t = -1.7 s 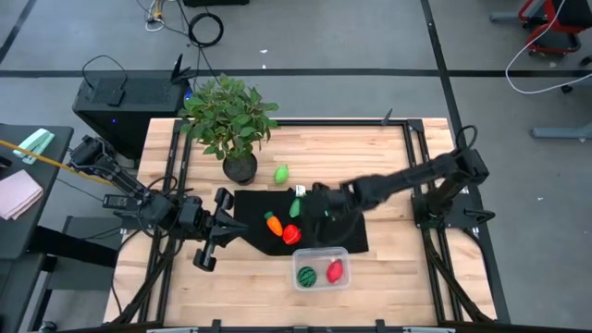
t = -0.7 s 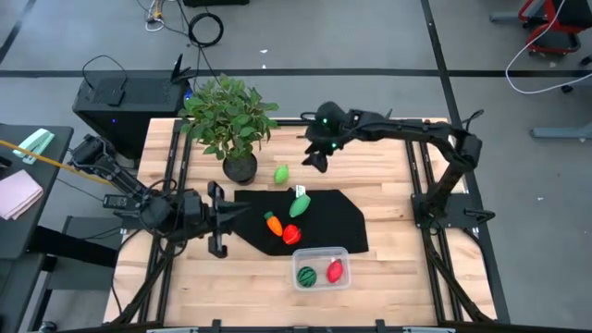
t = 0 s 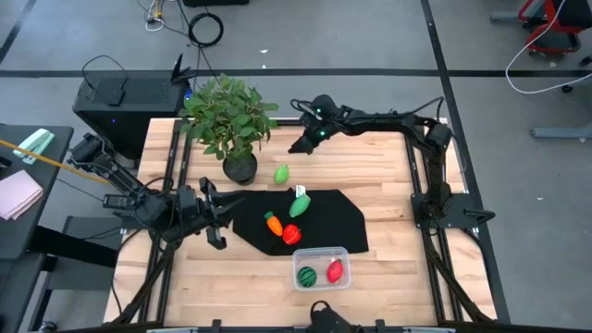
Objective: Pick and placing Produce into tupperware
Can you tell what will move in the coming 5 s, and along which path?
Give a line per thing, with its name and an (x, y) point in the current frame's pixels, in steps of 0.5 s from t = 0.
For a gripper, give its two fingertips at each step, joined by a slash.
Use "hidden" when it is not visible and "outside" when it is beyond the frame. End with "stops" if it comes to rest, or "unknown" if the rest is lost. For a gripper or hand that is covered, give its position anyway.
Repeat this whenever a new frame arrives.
light green toy lime: (281, 174) (281, 174) (281, 174) (281, 174) (281, 174) (281, 174) (281, 174) hidden hidden hidden (295, 175)
robot's left gripper: (244, 192)/(246, 198) (242, 195)/(244, 202) (239, 199)/(241, 206) (239, 199)/(241, 206) (239, 199)/(241, 206) (236, 209)/(237, 217) stops
robot's right gripper: (288, 152)/(291, 148) (272, 152)/(275, 141) (276, 170)/(273, 156) (286, 174)/(280, 158) (276, 171)/(272, 149) (277, 173)/(274, 153) (281, 177)/(274, 160) (283, 183)/(275, 168) (282, 187)/(274, 172) (287, 185)/(279, 170) (284, 182)/(278, 167)

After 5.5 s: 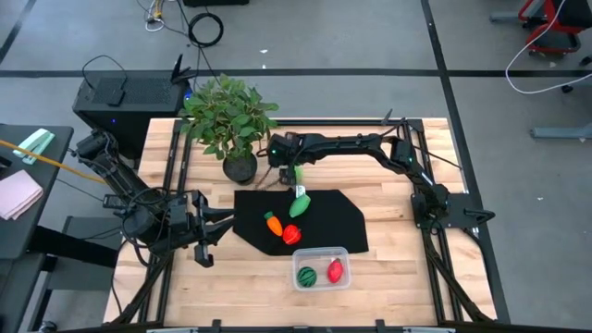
light green toy lime: (297, 174) (298, 174) (300, 175) (301, 175) (303, 175) (305, 174) (312, 167) (328, 185) (338, 232) (322, 259) (321, 263)
robot's right gripper: (282, 170)/(284, 154) (282, 170)/(292, 159) (285, 171)/(298, 163) (289, 173)/(302, 164) (292, 176)/(304, 168) (297, 179)/(306, 172) (303, 168)/(311, 160) (324, 191)/(332, 181) (337, 246)/(338, 234) (321, 276)/(323, 263) (319, 276)/(327, 268)

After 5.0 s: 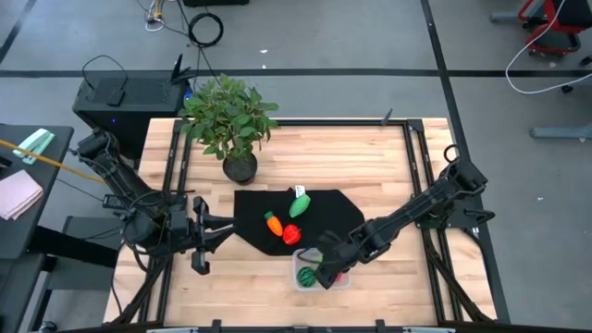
robot's left gripper: (236, 219)/(237, 227) (236, 220)/(236, 228) (236, 220)/(236, 228) (236, 220)/(236, 228) (236, 220)/(236, 228) (236, 221)/(237, 229) (239, 223)/(240, 232) (251, 211)/(255, 222) (267, 215)/(269, 234) (270, 210)/(268, 229) (283, 213)/(276, 230)
robot's right gripper: (319, 276)/(327, 268) (318, 274)/(329, 270) (318, 273)/(329, 269) (317, 278)/(330, 272) (313, 278)/(324, 272) (323, 225)/(330, 212) (334, 179)/(339, 166) (328, 163)/(332, 151) (327, 165)/(331, 154) stops

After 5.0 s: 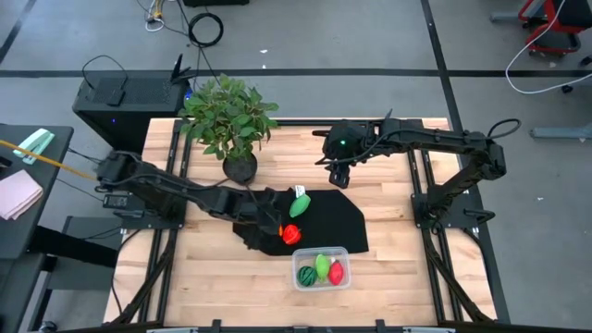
orange toy carrot: (274, 224) (274, 224) (274, 224) (274, 224) (274, 224) (274, 224) hidden (289, 222) (306, 243) (319, 256) (318, 263)
robot's left gripper: (283, 213)/(276, 230) (280, 212)/(272, 228) (279, 216)/(267, 229) (277, 219)/(266, 231) (277, 218)/(266, 231) (277, 220)/(268, 230) (276, 216)/(269, 225) (292, 214)/(287, 224) (308, 236)/(304, 248) (321, 251)/(318, 263) (320, 257)/(318, 269)

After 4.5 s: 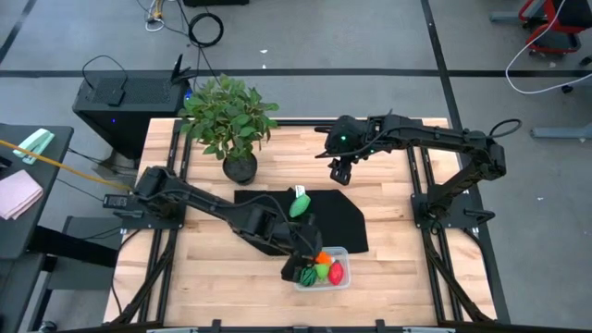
robot's left gripper: (321, 251)/(318, 263) (320, 257)/(318, 269) (316, 253)/(315, 266) (314, 251)/(313, 267) (340, 250)/(340, 262) (337, 213)/(340, 219) (289, 209)/(294, 214) (281, 212)/(295, 225) (281, 219)/(299, 233) (289, 214)/(308, 227) (283, 221)/(302, 233)
robot's right gripper: (329, 167)/(333, 156) (329, 172)/(332, 161) (330, 174)/(333, 163) (333, 175)/(336, 164) (341, 174)/(345, 163) (359, 165)/(365, 154) (365, 179)/(371, 171) (353, 194)/(358, 187) (355, 204)/(359, 196) stops

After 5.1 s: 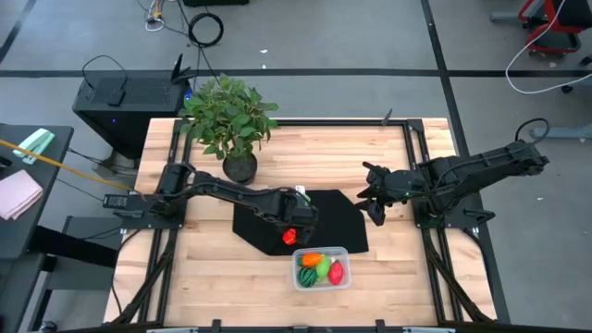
red toy bell pepper: (291, 234) (290, 235) (290, 236) (290, 236) (292, 230) (298, 237) (306, 247) (312, 256) (318, 266) (327, 277) (328, 277)
robot's left gripper: (282, 221)/(301, 234) (283, 227)/(301, 240) (283, 232)/(300, 245) (285, 231)/(299, 242) (287, 227)/(300, 238) (309, 227)/(320, 238) (312, 260)/(320, 275) (306, 261)/(314, 275) (305, 262)/(315, 279) (308, 257)/(316, 276) (308, 233)/(313, 243)

